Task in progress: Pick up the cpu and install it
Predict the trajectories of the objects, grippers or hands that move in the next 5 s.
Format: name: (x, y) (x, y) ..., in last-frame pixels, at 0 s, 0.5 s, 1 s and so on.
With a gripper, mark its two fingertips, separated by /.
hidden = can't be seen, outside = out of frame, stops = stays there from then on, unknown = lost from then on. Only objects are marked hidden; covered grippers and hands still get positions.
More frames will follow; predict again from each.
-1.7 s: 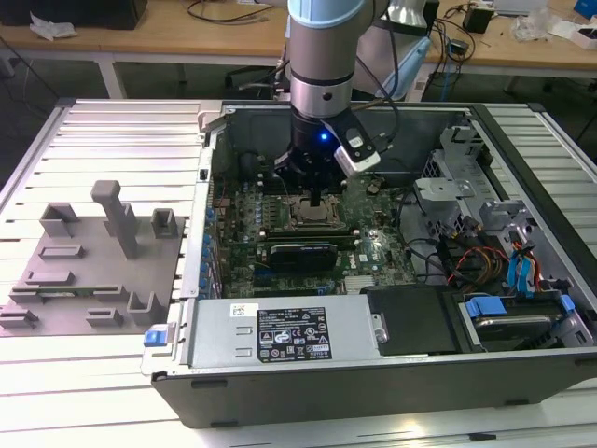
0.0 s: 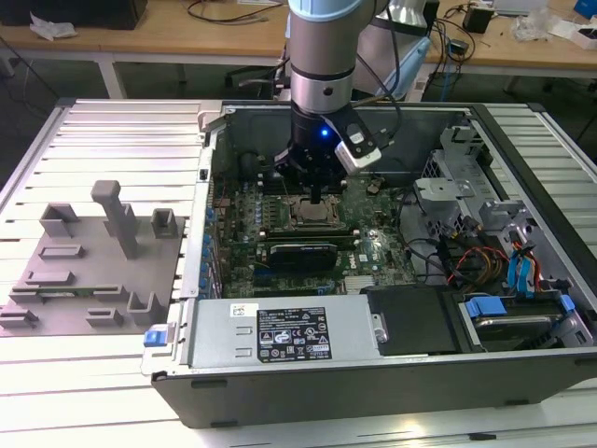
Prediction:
gripper: (314, 202)/(314, 202) (315, 195)/(315, 195) (315, 193)/(315, 193) (308, 193)/(308, 193) (298, 193)/(298, 193) (289, 193)/(289, 193) (281, 191)/(280, 191) (276, 186)/(276, 186) (271, 179)/(271, 179) (270, 175)/(270, 175) (280, 175)/(279, 175)

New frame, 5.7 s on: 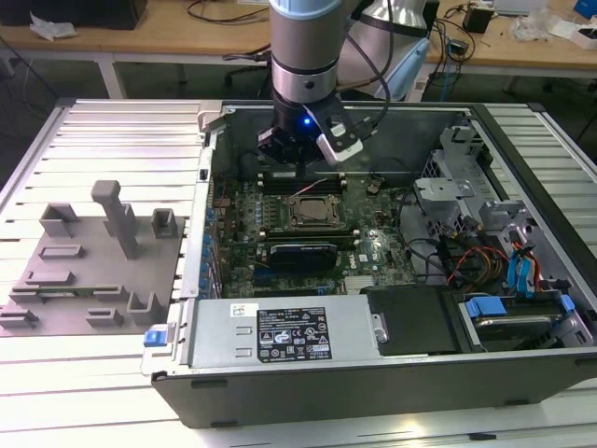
gripper: (300, 175)/(300, 175) (300, 176)/(300, 176) (301, 180)/(301, 180) (302, 182)/(302, 182) (302, 183)/(302, 183) (303, 184)/(303, 184) (306, 186)/(306, 186) (308, 187)/(308, 187) stops

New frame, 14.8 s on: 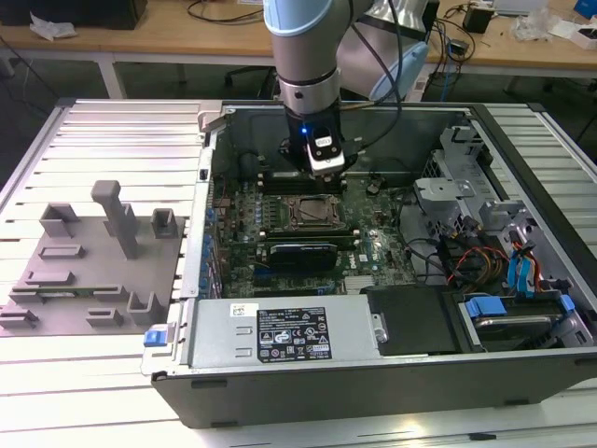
gripper: (323, 189)/(323, 189) (324, 184)/(323, 184) (324, 184)/(324, 184) (325, 192)/(324, 192) (326, 201)/(326, 201) (327, 208)/(327, 208) (327, 209)/(327, 209) (315, 210)/(315, 210) stops

